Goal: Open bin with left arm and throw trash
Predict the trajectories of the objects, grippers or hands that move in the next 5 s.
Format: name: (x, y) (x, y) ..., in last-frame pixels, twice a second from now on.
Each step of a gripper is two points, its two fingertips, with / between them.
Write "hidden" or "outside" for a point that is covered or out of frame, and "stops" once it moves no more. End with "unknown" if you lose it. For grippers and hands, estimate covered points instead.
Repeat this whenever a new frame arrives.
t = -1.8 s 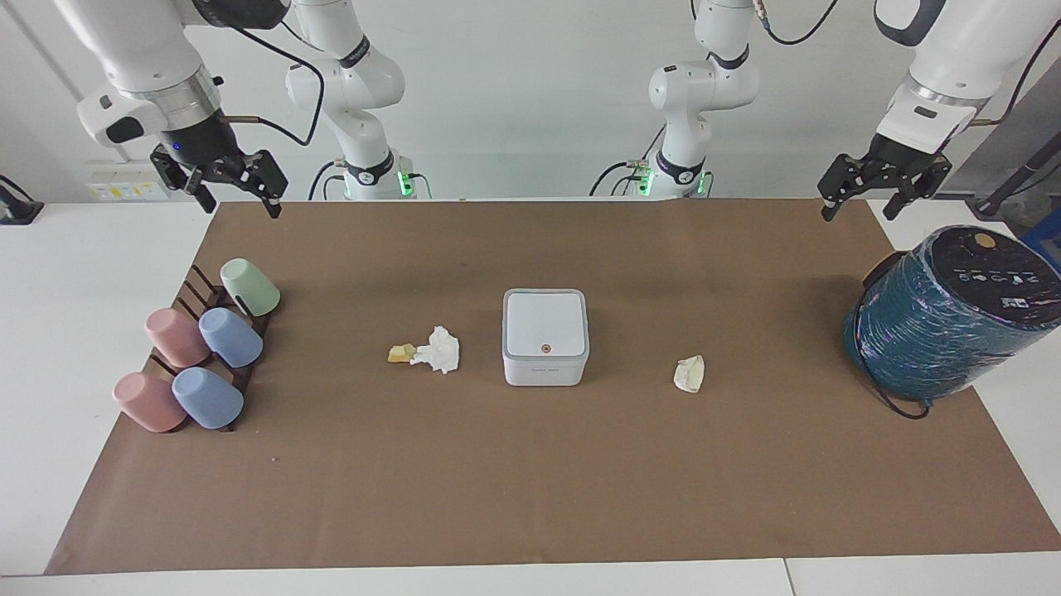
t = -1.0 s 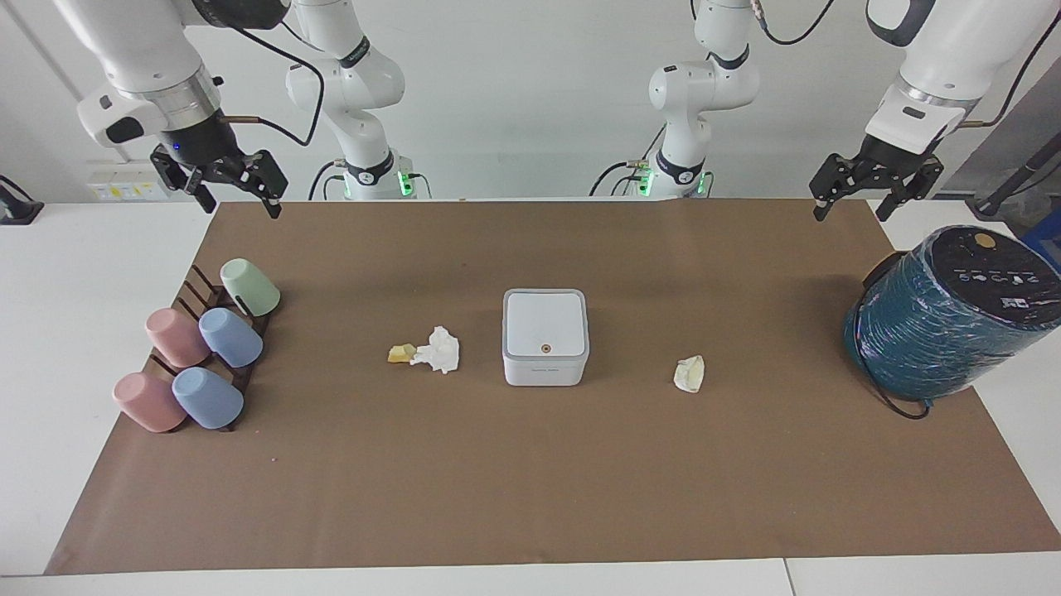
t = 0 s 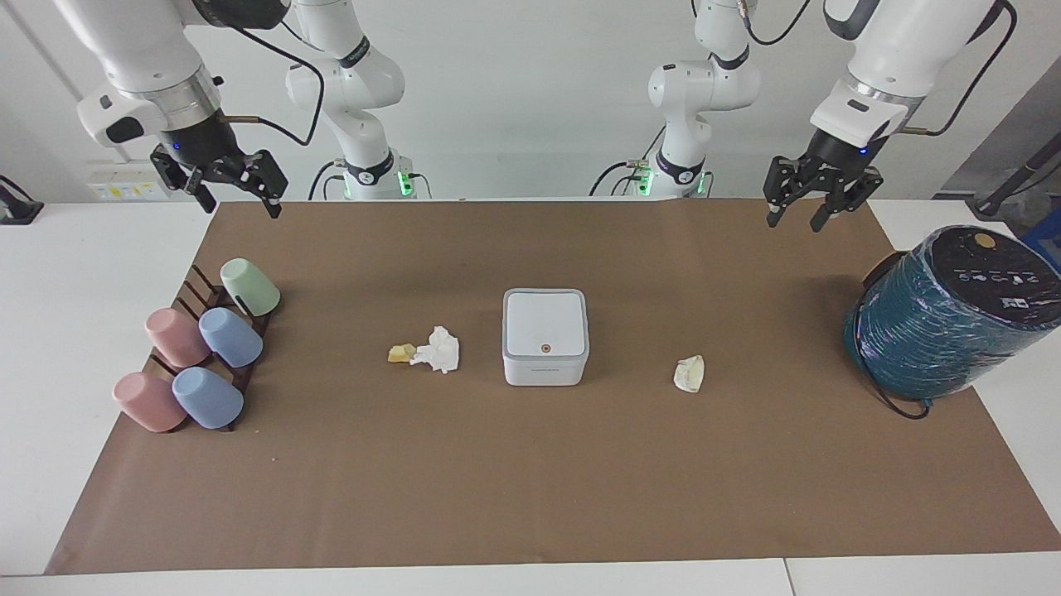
robot's left gripper: (765, 224)/(802, 228) (668, 243)/(669, 243) (591, 319)/(591, 319) (551, 335)/(552, 335) (542, 343)/(542, 343) (546, 329)/(547, 329) (576, 246)/(576, 247) (615, 224)/(636, 225) (636, 255)/(685, 253) (666, 290)/(715, 287) (684, 324)/(733, 323)

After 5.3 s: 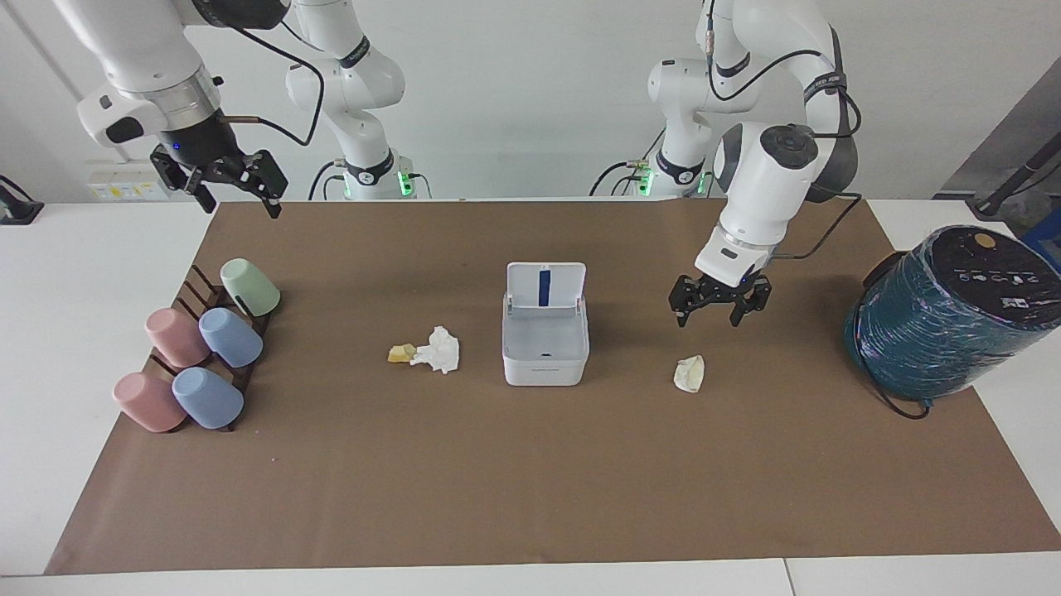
cream paper wad: (690, 374) (690, 374) (690, 374) (690, 374) (683, 374) (615, 346) (556, 321) (534, 317) (530, 341) stops
crumpled white tissue: (438, 351) (438, 351) (438, 351) (438, 351) (436, 353) (434, 348) (442, 324) (454, 316) (500, 323) (552, 337) (559, 341)
robot's left gripper: (680, 334)/(728, 334) (690, 360)/(735, 359) (680, 374)/(722, 375) (693, 378)/(705, 379) (686, 376)/(687, 376) (620, 347)/(621, 348) (548, 314)/(550, 315) (519, 294)/(551, 306) (585, 283)/(635, 295) (658, 247)/(711, 251) (690, 239)/(744, 239)
robot's right gripper: (214, 209)/(274, 214) (214, 209)/(274, 214) (244, 228)/(306, 225) (373, 329)/(426, 320) (405, 361)/(441, 354) (427, 343)/(428, 343) (437, 306)/(438, 306) (457, 299)/(457, 299) (503, 312)/(504, 312) (529, 324)/(546, 323) (439, 347)/(485, 342)

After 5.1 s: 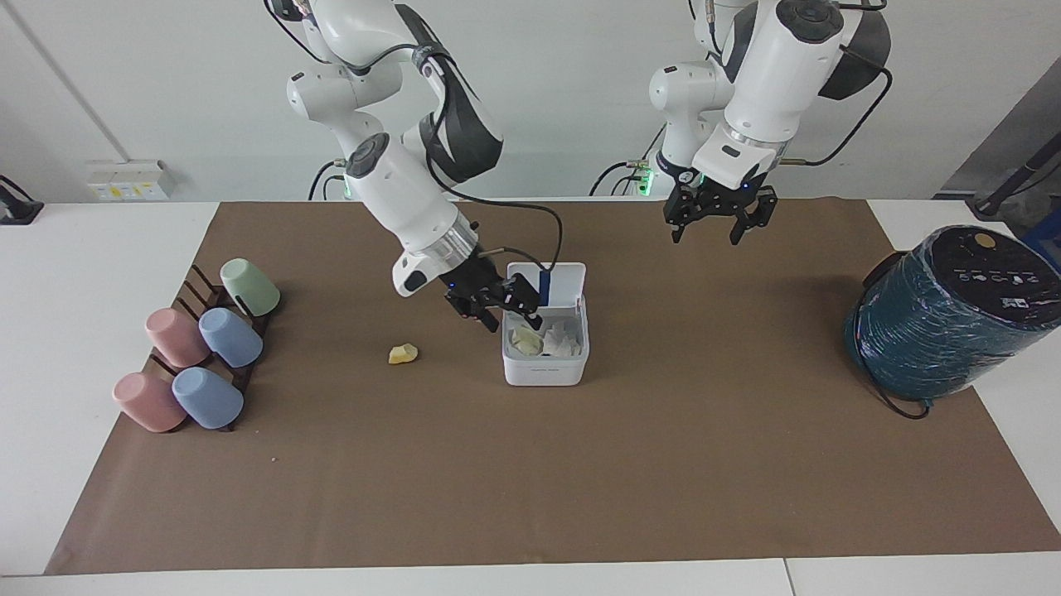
small yellow scrap: (401, 353) (401, 353) (401, 353) (402, 357) (465, 332) (544, 328) (542, 351) hidden hidden hidden hidden
robot's left gripper: (700, 238)/(754, 239) (778, 217)/(833, 217) (800, 212)/(856, 212) (815, 192)/(873, 195) (809, 192)/(865, 194) (813, 194)/(870, 195) (815, 200)/(873, 202) stops
robot's right gripper: (413, 354)/(461, 347) (365, 359)/(411, 346) (380, 359)/(410, 350) (398, 357)/(402, 356) (470, 327)/(473, 327) (551, 317)/(553, 317) (537, 319)/(564, 320) (459, 339)/(509, 337) (298, 306)/(357, 308) (228, 232)/(289, 237) (223, 219)/(286, 223)

